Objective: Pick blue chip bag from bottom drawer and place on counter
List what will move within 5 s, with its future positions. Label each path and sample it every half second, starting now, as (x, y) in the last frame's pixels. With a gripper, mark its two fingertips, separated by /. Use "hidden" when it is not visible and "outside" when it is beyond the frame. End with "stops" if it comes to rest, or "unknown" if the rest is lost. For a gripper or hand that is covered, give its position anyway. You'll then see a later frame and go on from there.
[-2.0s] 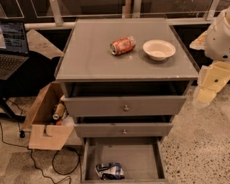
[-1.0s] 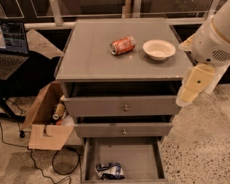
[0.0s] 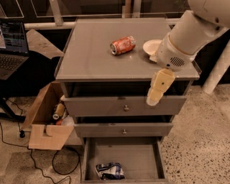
robot gripper: (151, 103)/(150, 58) (150, 105)/(148, 62) (146, 113)/(145, 71) (137, 124)/(138, 82) (126, 131)/(129, 89) (125, 141)/(130, 100) (124, 152)/(131, 114) (122, 159)/(128, 123) (120, 166)/(125, 132) (119, 169)/(126, 135) (119, 172)/(128, 139)

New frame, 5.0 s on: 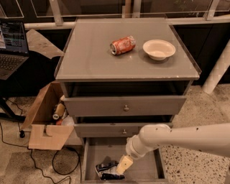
robot gripper: (119, 172)/(128, 139) (114, 172)/(124, 140) (112, 173)/(123, 142) (110, 174)/(122, 144) (106, 174)/(118, 145) (104, 174)/(115, 146) (104, 175)/(115, 148) (103, 175)/(114, 148) (103, 176)/(113, 149) (103, 176)/(113, 151) (102, 177)/(112, 153)

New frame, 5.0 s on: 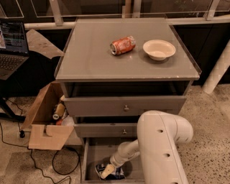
blue chip bag: (110, 171) (110, 171) (110, 170) (111, 170) (111, 170) (112, 168) (112, 163) (112, 160) (112, 158) (112, 157) (111, 156)
robot gripper: (102, 177)/(112, 153) (103, 176)/(112, 156) (106, 172)/(111, 160) (107, 169)/(110, 164) (108, 169)/(109, 165) (108, 167)/(109, 163) (109, 162)/(110, 159) (109, 158)/(110, 155) (109, 157)/(110, 153) (108, 155)/(110, 152) (107, 154)/(109, 150)

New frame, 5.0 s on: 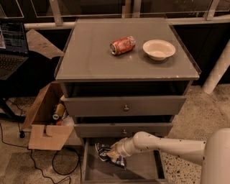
blue chip bag: (111, 156) (109, 152) (107, 148) (106, 144) (107, 141) (111, 133) (114, 122) (112, 115) (111, 109) (106, 104) (98, 95)
robot gripper: (107, 154)/(109, 150) (105, 151)/(107, 147) (104, 147)/(106, 142) (103, 143)/(105, 137) (105, 141)/(107, 135) (108, 134)/(111, 127) (112, 124)/(114, 117) (110, 117)/(113, 109) (110, 112)/(112, 105) (106, 109)/(108, 100) (98, 100)/(100, 90)

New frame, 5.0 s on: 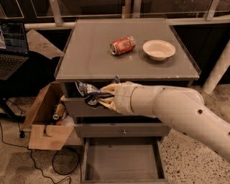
blue chip bag: (98, 95) (91, 81) (88, 71) (88, 65) (89, 61) (95, 53) (101, 47) (105, 49) (107, 51) (108, 53) (108, 55)
robot gripper: (98, 100)/(100, 90) (90, 86)/(92, 76) (87, 76)/(89, 66) (86, 70)/(88, 60) (87, 67)/(89, 56) (93, 57)/(95, 47) (99, 50)/(101, 40) (103, 51)/(105, 42) (105, 53)/(107, 44) (106, 55)/(108, 46) (105, 56)/(107, 46)

